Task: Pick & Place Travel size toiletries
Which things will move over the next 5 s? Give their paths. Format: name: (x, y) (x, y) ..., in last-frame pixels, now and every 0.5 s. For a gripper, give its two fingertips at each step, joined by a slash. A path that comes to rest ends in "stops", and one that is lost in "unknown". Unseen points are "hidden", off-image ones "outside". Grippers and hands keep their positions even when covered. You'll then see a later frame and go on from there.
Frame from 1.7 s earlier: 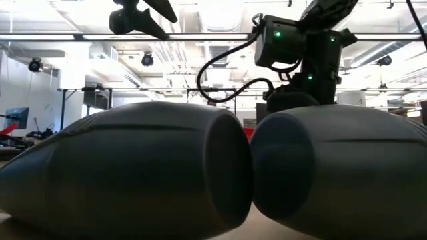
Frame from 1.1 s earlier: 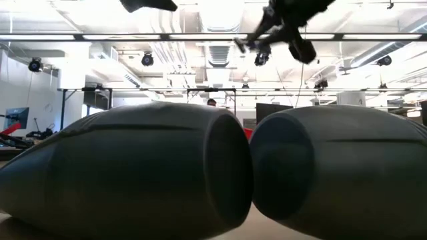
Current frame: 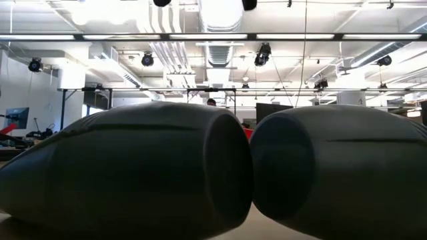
robot's left gripper: outside outside outside outside (156, 91)/(156, 91) (140, 139)/(139, 140) (146, 144)/(143, 145) (154, 99)/(149, 99) (122, 68)/(104, 61) (97, 71)/(77, 61) (106, 66)/(87, 54)
robot's right gripper: outside outside outside outside outside outside/(244, 1) outside/(245, 6) (277, 12)/(284, 41) (364, 22)/(334, 63) outside/(351, 114) outside/(347, 159)

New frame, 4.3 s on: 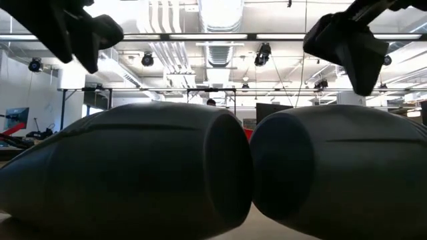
gray toiletry bottle: (352, 172) (352, 172) (347, 172) (324, 130) (290, 48) (292, 95) (284, 132) (280, 146) stops
robot's left gripper: (94, 73)/(71, 63) (106, 66)/(87, 54) (108, 65)/(89, 53) (108, 66)/(93, 53) (117, 66)/(105, 56) (146, 57)/(142, 48) (193, 80)/(201, 71) (206, 113)/(219, 110) (204, 132)/(228, 129) (198, 163)/(217, 166) (211, 128)/(228, 127)
robot's right gripper: outside/(361, 94) outside/(347, 142) outside/(354, 202) outside/(356, 127) (297, 49)/(299, 57) (295, 102)/(298, 103) (295, 124)/(294, 125) (289, 88)/(294, 92) (299, 64)/(307, 71) (303, 68)/(310, 74) (307, 76)/(314, 81)

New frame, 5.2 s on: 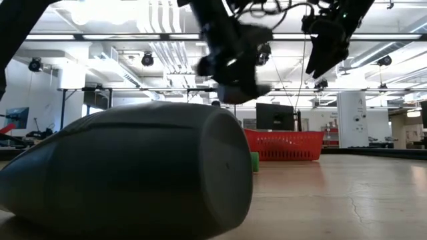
gray toiletry bottle: (128, 171) (128, 171) (128, 171) (128, 171) (128, 171) (128, 171) (128, 171) (128, 171) (128, 171) (128, 171) (132, 163)
gray toiletry bottle: (242, 93) (264, 106) (261, 91) (264, 70) (266, 63) (270, 80) (281, 111) (288, 124) (290, 127) stops
robot's left gripper: (239, 103)/(252, 101) (266, 110)/(272, 111) (265, 92)/(270, 93) (268, 66)/(274, 67) (268, 66)/(275, 68) (251, 79)/(261, 83) (219, 74)/(226, 74) (172, 75)/(166, 57) (154, 58)/(103, 27) (137, 97)/outside (163, 173)/outside
robot's right gripper: (308, 73)/(314, 78) (319, 56)/(330, 63) (293, 55)/(303, 74) (275, 43)/(286, 67) (271, 51)/(277, 66) (283, 72)/(287, 77) (285, 102)/(290, 109) (291, 114)/(304, 128) (292, 107)/(316, 127) (295, 98)/(319, 113) (297, 97)/(320, 112)

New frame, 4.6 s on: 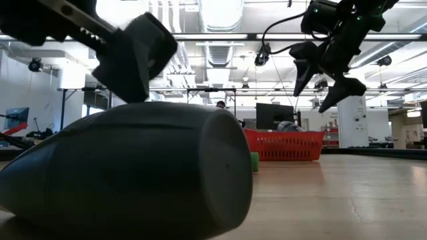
gray toiletry bottle: (128, 171) (133, 161) (163, 133) (260, 70) (260, 104) (263, 122) (263, 125) (267, 128) stops
robot's left gripper: (134, 104)/outside (178, 203)/(2, 219) (217, 153)/(194, 145) (273, 74)/(282, 68) (263, 110)/(274, 102) (262, 126)/(276, 119) (260, 129)/(276, 121) (268, 96)/(280, 83) (162, 114)/(147, 109) (134, 145)/(124, 141) (131, 161)/(122, 164)
robot's right gripper: (295, 97)/(319, 112) (300, 97)/(322, 112) (313, 69)/(330, 90) (325, 55)/(339, 78) (322, 59)/(339, 79) (321, 63)/(339, 81) (320, 64)/(339, 82) (323, 58)/(338, 81) (338, 68)/(337, 95) (339, 70)/(343, 96) (332, 73)/(340, 100)

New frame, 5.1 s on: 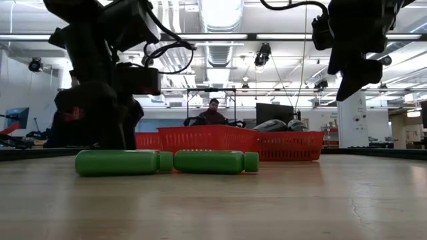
green bottle: hidden (125, 125) (191, 112) hidden hidden hidden hidden hidden hidden hidden hidden
green bottle: (123, 163) (123, 163) (123, 163) (123, 163) (123, 163) (123, 163) (137, 118) (151, 73) (193, 112) hidden hidden
robot's left gripper: (132, 162)/(124, 165) (126, 153)/(117, 152) (198, 100)/(210, 90) (191, 129)/(213, 120) (133, 111)/(116, 98) (135, 150)/(132, 144) (126, 169)/(122, 169) (153, 95)/(157, 84) (209, 127)/(226, 115) (202, 76)/(211, 57) (136, 88)/(126, 73)
robot's right gripper: (331, 74)/(339, 100) (332, 76)/(340, 102) (330, 78)/(338, 102) (332, 72)/(338, 97) (336, 73)/(339, 97) (333, 73)/(339, 97) (332, 73)/(338, 97) (333, 74)/(339, 97) (330, 74)/(337, 96) (347, 65)/(341, 93) (293, 97)/(290, 127)

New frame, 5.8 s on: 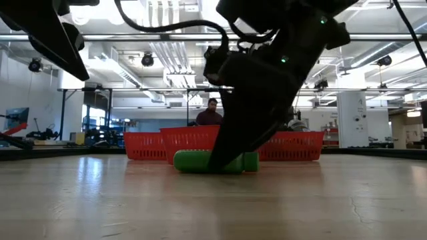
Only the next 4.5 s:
green bottle: (216, 162) (221, 146) (235, 89) (216, 114) hidden hidden hidden hidden hidden hidden
robot's left gripper: (85, 79)/(74, 60) (88, 80)/(77, 64) (98, 76)/(93, 62) (108, 69)/(111, 50) (112, 67)/(116, 47) (190, 51)/(201, 34) (150, 31)/(159, 18) (96, 11)/(107, 4) (62, 38)/(80, 39) (24, 44)/(51, 51)
robot's right gripper: (213, 167)/(226, 166) (240, 171)/(243, 168) (255, 74)/(252, 77) (240, 123)/(228, 116) (261, 87)/(246, 86) (239, 21)/(239, 41) (289, 14)/(292, 22) (341, 16)/(351, 22) (371, 39)/(387, 40) (371, 31)/(391, 32)

